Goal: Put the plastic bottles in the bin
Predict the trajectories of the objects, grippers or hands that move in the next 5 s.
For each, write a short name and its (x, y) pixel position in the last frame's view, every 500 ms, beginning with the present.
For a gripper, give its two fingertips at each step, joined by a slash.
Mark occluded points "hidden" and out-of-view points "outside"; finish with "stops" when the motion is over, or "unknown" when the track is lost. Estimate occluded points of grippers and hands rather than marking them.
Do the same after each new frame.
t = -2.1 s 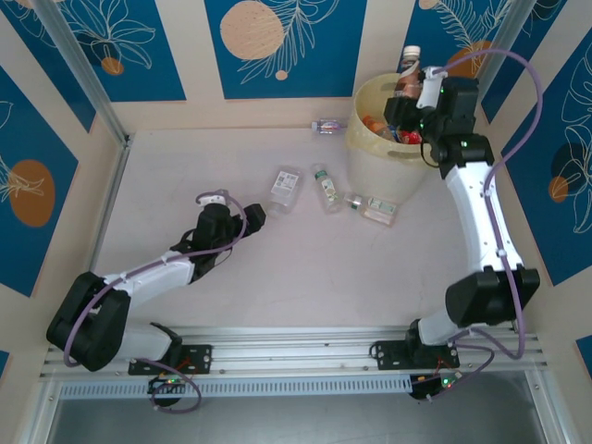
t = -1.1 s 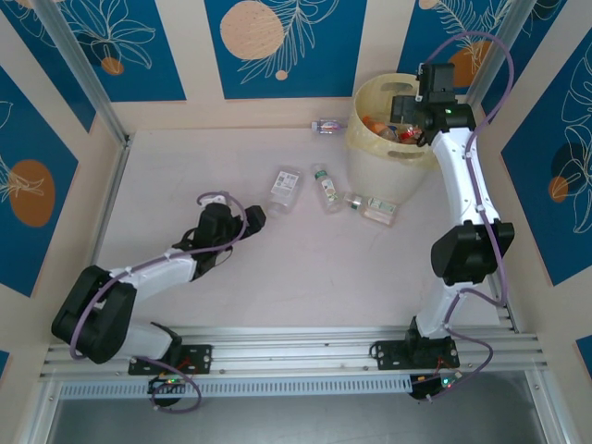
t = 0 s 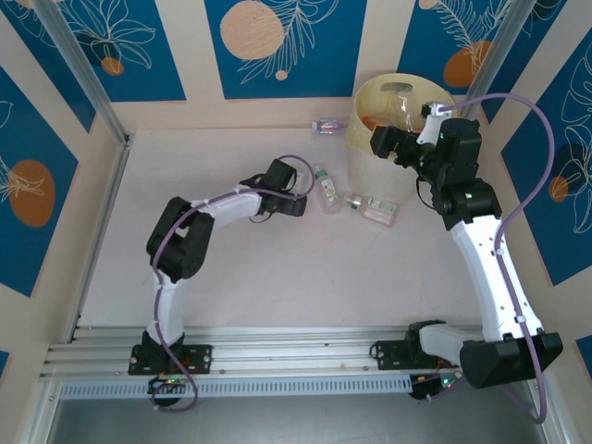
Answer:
square clear bottle with white label: (290, 190) (288, 192) (286, 194) (293, 190) (305, 182) (310, 183) (310, 184) (346, 149) (383, 115) (412, 95) (390, 102)
robot's left gripper: (270, 198)/(299, 205) (269, 198)/(293, 206) (264, 211)/(287, 218) (276, 200)/(299, 207) (290, 195)/(311, 207) (294, 195)/(314, 207) (295, 194)/(315, 207) (267, 198)/(296, 208) (252, 200)/(283, 204) (248, 204)/(280, 206) (247, 206)/(278, 207)
robot's right gripper: (379, 130)/(414, 135) (378, 143)/(411, 148) (364, 157)/(393, 162) (349, 155)/(374, 163) (327, 156)/(349, 166) (303, 168)/(323, 177) (305, 170)/(317, 175) (336, 148)/(350, 150) (384, 104)/(401, 108) (411, 82)/(427, 88) (381, 90)/(398, 94)

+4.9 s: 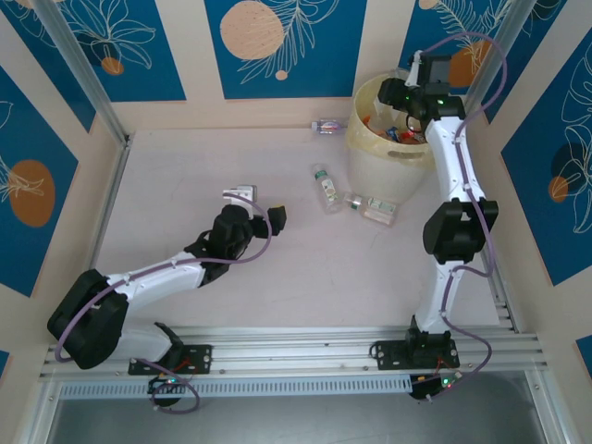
square clear bottle with white label: (391, 101) (387, 109) (388, 129) (387, 129) (386, 129) (386, 129) stops
pinkish clear bottle: (373, 208) (373, 208) (373, 208) (373, 208) (373, 208) (373, 208) (373, 208) (373, 208) (367, 210) (361, 211) (358, 214)
robot's left gripper: (247, 204)/(279, 206) (245, 207)/(276, 209) (245, 208)/(276, 209) (244, 208)/(275, 209) (243, 208)/(274, 208) (242, 210)/(273, 209) (242, 210)/(272, 209) (240, 213)/(271, 211) (240, 214)/(270, 211) (240, 215)/(270, 212) (238, 218)/(268, 214)
robot's right gripper: (384, 90)/(400, 95) (371, 106)/(397, 112) (390, 79)/(414, 85) (382, 113)/(397, 117) (389, 107)/(410, 113) (387, 160)/(416, 168) (379, 199)/(406, 210) (378, 200)/(401, 216) (353, 213)/(374, 226) (352, 212)/(380, 220) (346, 211)/(374, 212)

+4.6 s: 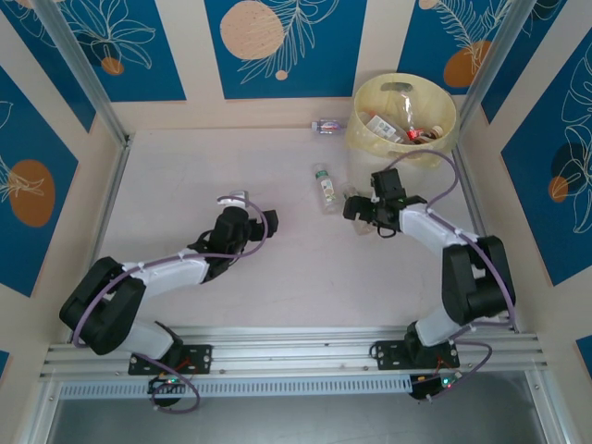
square clear bottle with white label: (386, 129) (383, 124) (380, 119) stops
pinkish clear bottle: (360, 212) (357, 214) (355, 216) (367, 188) (389, 140) (411, 91) (417, 96) (414, 116) stops
robot's left gripper: (240, 216)/(270, 212) (238, 218)/(267, 214) (236, 218)/(266, 213) (236, 218)/(265, 213) (236, 218)/(265, 212) (236, 219)/(265, 212) (234, 221)/(263, 215) (233, 222)/(261, 215) (232, 223)/(260, 216) (231, 223)/(259, 215) (224, 223)/(251, 213)
robot's right gripper: (351, 211)/(380, 217) (346, 214)/(372, 214) (349, 221)/(366, 220) (333, 211)/(350, 207) (330, 171)/(348, 165) (400, 97)/(420, 98) (407, 104)/(425, 107) (410, 102)/(441, 110) (401, 99)/(439, 107) (353, 131)/(383, 129) (300, 172)/(330, 163)

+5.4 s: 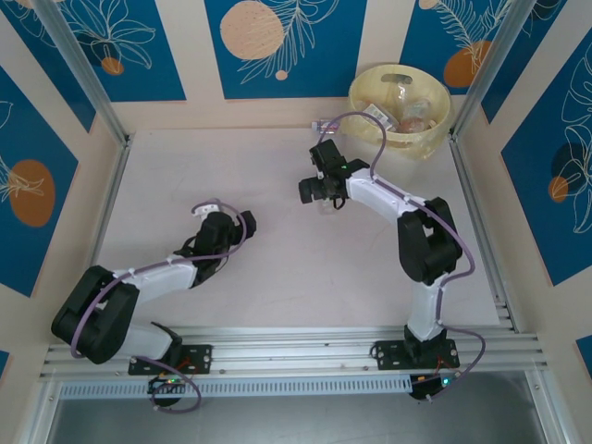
brown-label bottle: (421, 127) (421, 127) (421, 127) (421, 127) (421, 127) hidden hidden hidden (421, 127) (421, 127) (442, 128)
square clear bottle with white label: (379, 117) (379, 117) (379, 117) (379, 117) (379, 117) (379, 117) (379, 117) hidden hidden (379, 117) (401, 119)
pinkish clear bottle: (414, 117) (414, 117) (414, 117) (414, 117) (414, 117) (414, 117) (414, 117) (414, 117) (414, 117) (416, 117) (438, 117)
clear bottle with green neck band: (326, 189) (324, 189) (319, 182) (317, 150) (348, 106) (414, 79) (399, 90) (395, 97) (390, 104) (389, 105) (414, 104)
bin with yellow liner: (395, 129) (395, 129) (395, 129) (395, 129) (395, 129) (395, 129) (395, 129) (395, 129) (395, 129) (395, 129) (416, 129)
robot's right gripper: (309, 193)/(338, 187) (317, 201)/(340, 197) (317, 199)/(332, 195) (304, 169)/(320, 162) (339, 124)/(357, 117) (400, 93)/(417, 96) (387, 97)/(402, 103) (373, 90)/(401, 99) (307, 97)/(335, 97) (291, 123)/(321, 122) (321, 127)/(352, 130)

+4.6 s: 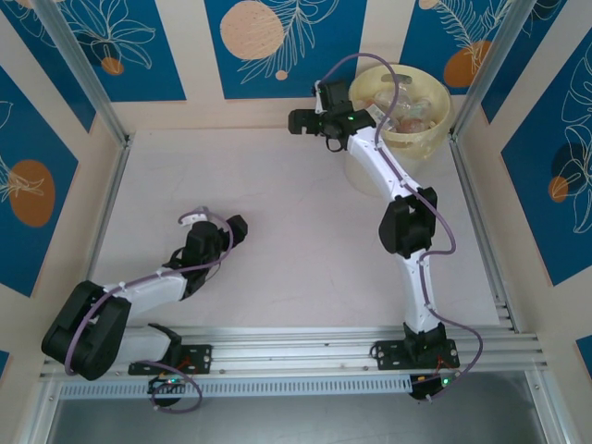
brown-label bottle: (421, 127) (445, 129) hidden hidden hidden hidden hidden hidden hidden hidden hidden
square clear bottle with white label: (379, 117) (404, 119) (415, 120) (426, 121) (432, 121) stops
pinkish clear bottle: (416, 117) (441, 117) (450, 117) (460, 117) (465, 117) (465, 117) (468, 117) stops
clear bottle with green neck band: (389, 105) (418, 104) (428, 103) (439, 101) (445, 101) (445, 101) (447, 100) stops
purple-tinted bottle: hidden (335, 127) (335, 127) (335, 127) (335, 127) (335, 127) (331, 127) (328, 127) (313, 131) (297, 137) (290, 139)
bin with yellow liner: (395, 129) (419, 129) (427, 129) (435, 130) (440, 130) stops
robot's left gripper: (214, 234)/(238, 220) (214, 234)/(238, 220) (216, 236)/(240, 222) (226, 220)/(250, 206) (255, 175)/(278, 163) (279, 148)/(299, 138) (292, 140)/(310, 132) (298, 138)/(316, 130) (287, 147)/(306, 135) (275, 151)/(294, 136) (273, 152)/(292, 136)
robot's right gripper: (296, 121)/(326, 121) (326, 130)/(356, 133) (345, 128)/(375, 134) (294, 128)/(324, 130) (308, 119)/(335, 124) (340, 118)/(363, 130) (350, 111)/(371, 127) (344, 107)/(359, 124) (315, 120)/(329, 135) (301, 120)/(318, 134) (305, 123)/(317, 139)

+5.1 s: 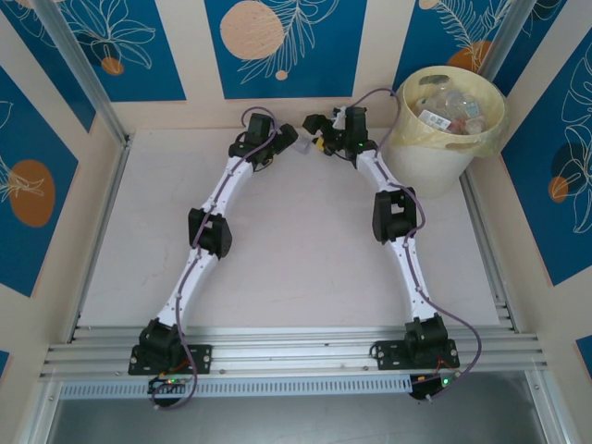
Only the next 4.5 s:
purple-tinted bottle: (290, 139) (281, 139) (272, 139) (274, 122) (273, 124) (282, 156) (304, 177) (313, 185) (344, 157) (410, 93)
robot's left gripper: (273, 152)/(292, 136) (259, 157)/(283, 145) (257, 160)/(273, 158) (267, 138)/(280, 139) (264, 145)/(278, 146) (278, 182)/(289, 181) (297, 206)/(304, 209) (302, 210)/(311, 215) (289, 206)/(305, 218) (267, 199)/(291, 209)
robot's right gripper: (300, 124)/(311, 139) (273, 140)/(283, 153) (288, 130)/(302, 139) (298, 147)/(318, 152) (308, 151)/(330, 161) (317, 150)/(337, 164) (302, 162)/(318, 176) (298, 173)/(306, 179) (326, 150)/(337, 153) (414, 69)/(432, 73)

